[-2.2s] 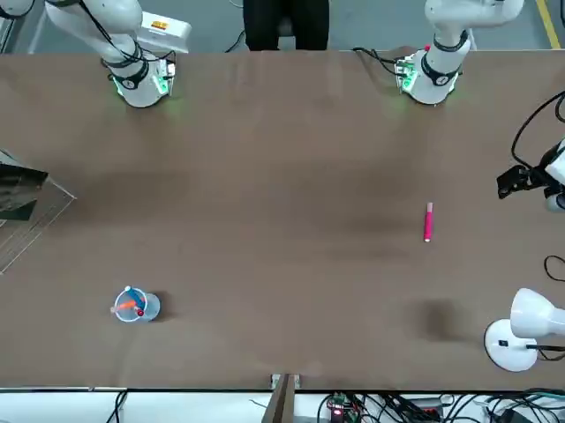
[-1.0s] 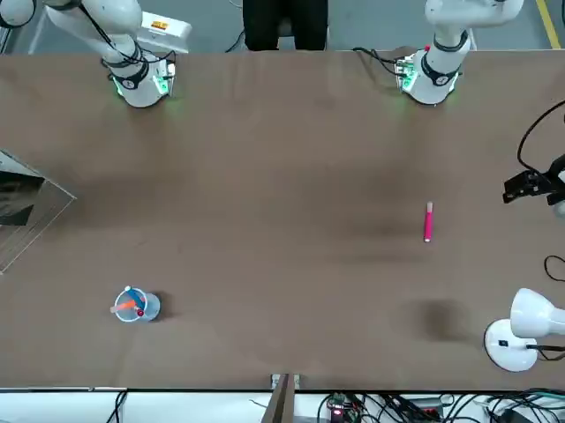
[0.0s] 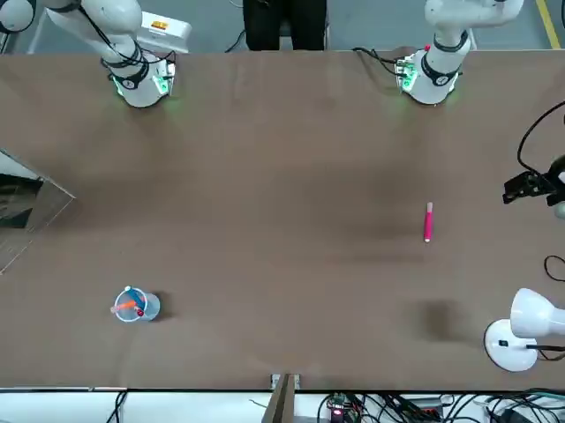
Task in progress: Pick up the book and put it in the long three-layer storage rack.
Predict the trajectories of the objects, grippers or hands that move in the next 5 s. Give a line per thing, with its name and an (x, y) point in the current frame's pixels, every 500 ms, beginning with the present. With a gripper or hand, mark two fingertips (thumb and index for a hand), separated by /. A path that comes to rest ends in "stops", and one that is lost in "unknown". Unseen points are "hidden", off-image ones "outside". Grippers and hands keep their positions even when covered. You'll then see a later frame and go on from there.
dark-covered book: (13, 201) (13, 203) (13, 205) (12, 208) (11, 211) (10, 215) (9, 219) (9, 221) (9, 222) (12, 220) (16, 217)
hand on the right: outside outside outside outside outside outside outside (311, 2)/(313, 6) (289, 2)/(292, 6) (288, 5)/(289, 13) (287, 8)/(286, 19)

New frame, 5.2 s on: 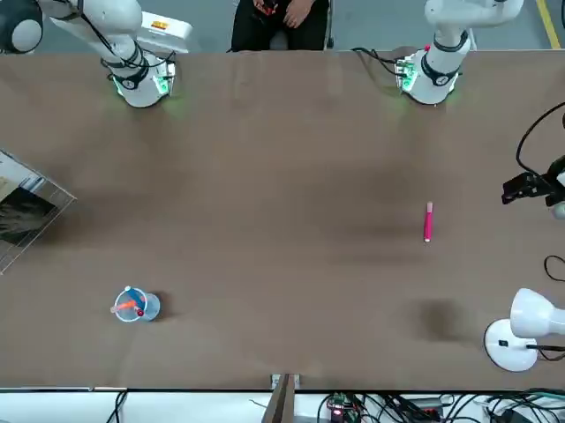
left gripper: outside outside outside outside (4, 289)/(1, 273) (29, 281)/(21, 263) (21, 265)/(14, 248) (12, 248)/(7, 234) (4, 229)/(1, 216) (4, 192)/(1, 179) (9, 170)/(2, 160)
hand on the left: (263, 4)/(267, 13) (264, 4)/(268, 13) (265, 4)/(269, 13) (264, 4)/(268, 13) (266, 5)/(268, 14) (266, 5)/(267, 14) (266, 6)/(269, 15) (266, 6)/(271, 15) (266, 6)/(273, 16) (275, 4)/(276, 13) (287, 3)/(283, 12)
hand on the right: (287, 10)/(285, 22) (286, 10)/(285, 22) (286, 11)/(285, 23) (286, 10)/(284, 23) (286, 10)/(283, 22) (286, 10)/(284, 23) (286, 10)/(284, 23) (286, 10)/(284, 23) (285, 10)/(284, 22) (292, 5)/(287, 20) (299, 3)/(299, 15)

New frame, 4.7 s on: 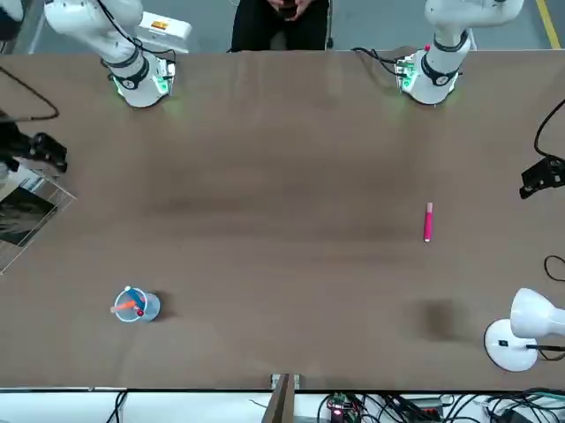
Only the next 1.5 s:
left gripper: (4, 175)/(1, 163) (12, 166)/(3, 158) (5, 171)/(1, 161) outside
hand on the left: (281, 2)/(278, 10) (290, 4)/(287, 14) (278, 4)/(276, 16) (258, 5)/(252, 12)
hand on the right: (297, 3)/(290, 19) (300, 3)/(305, 12) (304, 6)/(303, 17) (304, 8)/(309, 20)

